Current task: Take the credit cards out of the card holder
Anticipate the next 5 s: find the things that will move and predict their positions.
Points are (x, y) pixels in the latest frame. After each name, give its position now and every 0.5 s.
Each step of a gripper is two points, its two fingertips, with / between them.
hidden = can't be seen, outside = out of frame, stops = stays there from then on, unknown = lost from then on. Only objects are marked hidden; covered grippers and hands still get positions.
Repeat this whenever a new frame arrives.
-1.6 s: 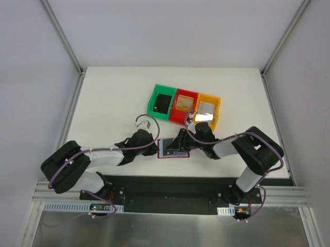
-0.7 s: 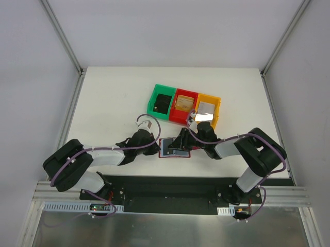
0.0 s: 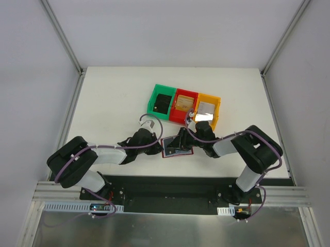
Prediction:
robot's left gripper: (164, 149)/(164, 149) (164, 149)/(164, 149) (163, 149)/(163, 149) (163, 148)/(163, 148) (162, 148)/(162, 148) (162, 148)/(162, 148) (161, 148)/(161, 148) (161, 148)/(161, 148) (161, 148)/(161, 148) (161, 148)/(161, 148) (156, 150)/(160, 149)
robot's right gripper: (167, 146)/(170, 147) (166, 146)/(169, 148) (166, 146)/(169, 148) (167, 146)/(170, 147) (169, 146)/(172, 147) (171, 146)/(173, 147) (172, 146)/(174, 147) (173, 146)/(174, 146) stops

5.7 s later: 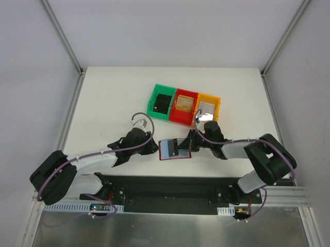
black credit card: (173, 148) (174, 149) (175, 149) (176, 148) (177, 147) (178, 146) (177, 152) (176, 158) (174, 157) (173, 153) (173, 150)
robot's left gripper: (155, 148)/(159, 147) (167, 147)/(169, 147) (167, 148)/(167, 148) (166, 148)/(166, 148) (164, 148)/(164, 148) (159, 137)/(165, 137) (162, 137)/(168, 144) (169, 149)/(169, 155) (169, 155)/(169, 155) (168, 150)/(168, 150) (168, 148)/(168, 148)
robot's right gripper: (176, 147)/(176, 147) (177, 149)/(177, 149) (178, 149)/(178, 149) (180, 148)/(180, 148) (183, 148)/(183, 148) (185, 141)/(185, 141) (182, 152)/(182, 152) (180, 158)/(180, 158) (178, 156)/(178, 156) (177, 150)/(178, 148) (174, 147)/(174, 146)

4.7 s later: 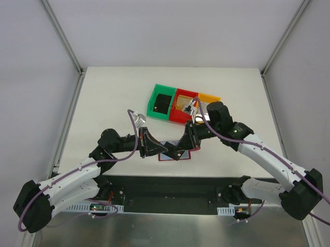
black credit card: (173, 151) (174, 150) (174, 150) (174, 150) (174, 149) (175, 120) (170, 104) (162, 106) stops
robot's left gripper: (168, 149)/(168, 149) (168, 147)/(168, 147) (168, 147)/(168, 147) (168, 147)/(168, 147) (167, 143)/(168, 149) (134, 124)/(144, 126) (128, 131)/(139, 132) (127, 134)/(138, 135) (127, 137)/(138, 137) stops
robot's right gripper: (175, 149)/(175, 148) (174, 146)/(174, 146) (174, 146)/(175, 145) (175, 147)/(175, 146) (175, 147)/(175, 147) (176, 116)/(176, 116) (173, 104)/(173, 104) (163, 103)/(163, 103) (162, 105)/(162, 105) (159, 104)/(159, 104) (161, 107)/(161, 107)

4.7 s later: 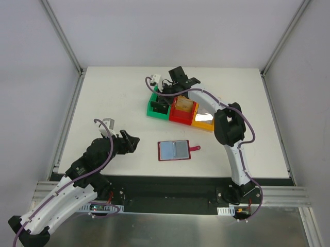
robot's left gripper: (127, 138)/(138, 138) (127, 139)/(139, 138) (127, 139)/(139, 138) (127, 139)/(139, 139) (127, 139)/(139, 139) (127, 139)/(139, 138) (133, 142)/(144, 141) (146, 150)/(158, 151) (158, 148)/(168, 148) (162, 148)/(172, 149) (164, 149)/(172, 149)
robot's right gripper: (159, 103)/(159, 103) (161, 110)/(161, 110) (161, 111)/(161, 111) (162, 109)/(162, 109) (162, 109)/(163, 107) (163, 102)/(165, 98) (171, 102)/(185, 90) (190, 132)/(206, 130) (195, 145)/(205, 144) (197, 149)/(204, 149) (195, 148)/(195, 148)

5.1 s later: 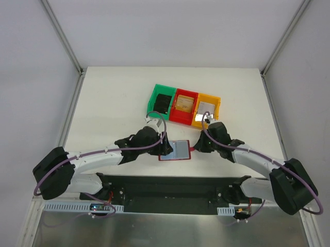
robot's left gripper: (164, 149)/(173, 149) (169, 145)/(177, 146) (173, 148)/(182, 149) (175, 147)/(183, 148) (176, 148)/(181, 149) (175, 148)/(183, 149) (176, 148)/(182, 149) (170, 145)/(175, 146) (164, 145)/(171, 146) (176, 144)/(181, 145) (175, 148)/(179, 148)
robot's right gripper: (194, 147)/(194, 147) (190, 144)/(190, 144) (188, 144)/(188, 144) (188, 144)/(188, 144) (187, 144)/(187, 144) (187, 144)/(187, 144) (188, 144)/(188, 144) (188, 144)/(188, 144) (189, 144)/(189, 144) (193, 147)/(193, 147) (195, 147)/(198, 146)

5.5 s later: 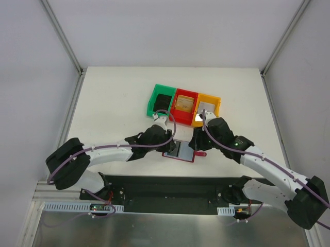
robot's left gripper: (170, 145)/(176, 146) (158, 145)/(163, 145) (158, 148)/(163, 148) (159, 149)/(164, 149) (155, 150)/(160, 150) (152, 147)/(158, 146) (162, 149)/(166, 149) stops
robot's right gripper: (190, 144)/(196, 143) (181, 148)/(188, 147) (185, 145)/(194, 145) (188, 147)/(197, 146) (185, 146)/(190, 144) (186, 146)/(195, 143) (177, 140)/(185, 138) (174, 141)/(179, 140) (170, 143)/(177, 143) (169, 146)/(175, 146) (168, 146)/(173, 147)

